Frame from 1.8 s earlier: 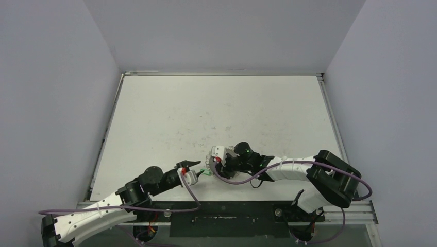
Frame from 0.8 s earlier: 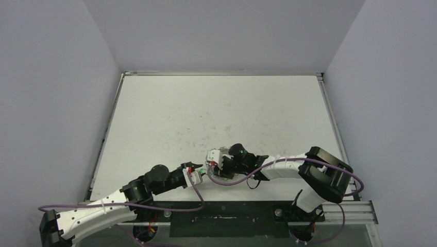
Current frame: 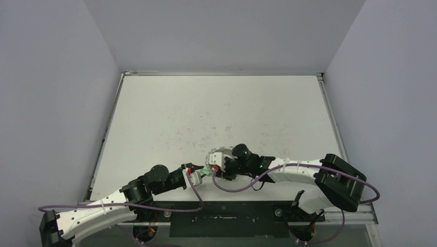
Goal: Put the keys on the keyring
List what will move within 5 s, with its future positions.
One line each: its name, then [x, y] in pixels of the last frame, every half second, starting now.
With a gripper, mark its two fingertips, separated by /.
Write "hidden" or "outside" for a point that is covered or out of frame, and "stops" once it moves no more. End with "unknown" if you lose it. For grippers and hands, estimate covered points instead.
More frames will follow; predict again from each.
metal disc with keyrings: [223, 163] [223, 163] [223, 163] [222, 164] [220, 167] [219, 171] [217, 173] [215, 175] [216, 176] [219, 176] [215, 173]
green-tagged key: [206, 171] [204, 171] [203, 171] hidden hidden [214, 179] [214, 178] [213, 176] hidden hidden hidden
robot's left gripper: [205, 168]/[207, 173] [205, 168]/[206, 173] [205, 169]/[206, 173] [205, 169]/[206, 173] [208, 171]/[209, 176] [213, 174]/[214, 177] [214, 176]/[214, 176] [211, 173]/[211, 173] [211, 173]/[211, 173] [213, 172]/[214, 173] [208, 167]/[210, 172]

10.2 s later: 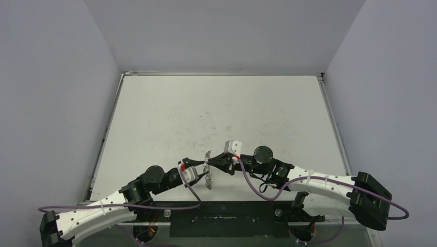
robot's right gripper: [208, 162]/[208, 162] [207, 162]/[207, 162] [208, 162]/[208, 162] [208, 162]/[208, 162] [207, 163]/[207, 163] [207, 163]/[208, 162] [211, 163]/[212, 154] [211, 172]/[210, 166] [206, 171]/[206, 168] stops

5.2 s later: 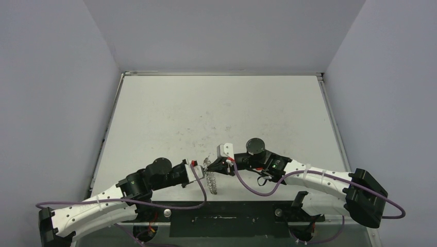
metal disc with keyrings: [210, 176] [211, 176] [212, 176] [214, 175] [222, 170] [222, 173] [223, 174] [223, 174] [223, 174] [221, 174] [217, 173]
robot's left gripper: [205, 170]/[205, 170] [205, 170]/[205, 170] [206, 168]/[206, 168] [203, 163]/[206, 171] [192, 152]/[203, 172] [193, 155]/[205, 173] [188, 155]/[204, 167] [190, 157]/[206, 162] [192, 158]/[206, 156] [199, 166]/[207, 163] [213, 160]/[214, 159]
robot's right gripper: [207, 169]/[207, 169] [207, 169]/[207, 169] [206, 167]/[206, 167] [208, 165]/[208, 165] [220, 162]/[220, 162] [210, 162]/[210, 162] [209, 160]/[214, 144] [232, 140]/[246, 128] [244, 137]/[260, 136] [236, 161]/[248, 159] [235, 172]/[241, 171]

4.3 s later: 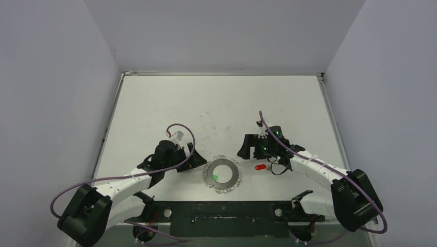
metal disc with keyrings: [223, 174] [218, 173] [214, 173] [210, 172] [210, 172] [211, 171] [212, 170] [214, 169] [214, 169] [212, 169] [210, 170]
green-tagged key: [215, 177] [211, 174] [208, 170] [204, 167] [204, 167] [205, 165] [209, 163] [213, 162] stops
robot's left gripper: [195, 165]/[206, 161] [208, 164]/[210, 163] [214, 152]/[215, 151] [198, 148]/[206, 148] [187, 162]/[193, 161] [191, 172]/[194, 171] [203, 159]/[205, 158] [196, 149]/[203, 150] [188, 164]/[192, 163] [193, 168]/[195, 167] [201, 155]/[203, 155]
robot's right gripper: [238, 154]/[252, 153] [235, 170]/[245, 168] [228, 182]/[231, 181] [215, 183]/[225, 180] [223, 170]/[233, 166] [221, 172]/[227, 169] [223, 181]/[226, 179] [220, 173]/[226, 169] [226, 160]/[233, 157] [231, 168]/[234, 166] [220, 181]/[223, 180]

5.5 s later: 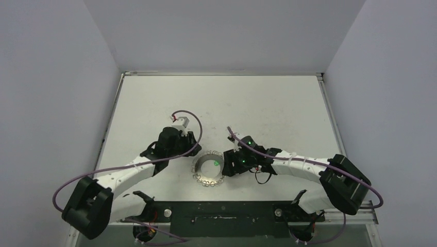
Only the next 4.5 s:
robot's left gripper: [195, 147]/[201, 147] [187, 161]/[193, 160] [190, 160]/[195, 160] [204, 168]/[209, 169] [212, 174]/[217, 176] [212, 176]/[217, 177] [215, 177]/[219, 178] [212, 174]/[220, 176] [189, 164]/[197, 162] [186, 166]/[193, 163]
robot's right gripper: [223, 173]/[232, 170] [224, 172]/[232, 169] [216, 178]/[223, 175] [223, 168]/[230, 165] [229, 168]/[237, 166] [230, 168]/[239, 166] [231, 168]/[239, 165] [228, 168]/[236, 166] [214, 178]/[220, 175] [212, 180]/[217, 178]

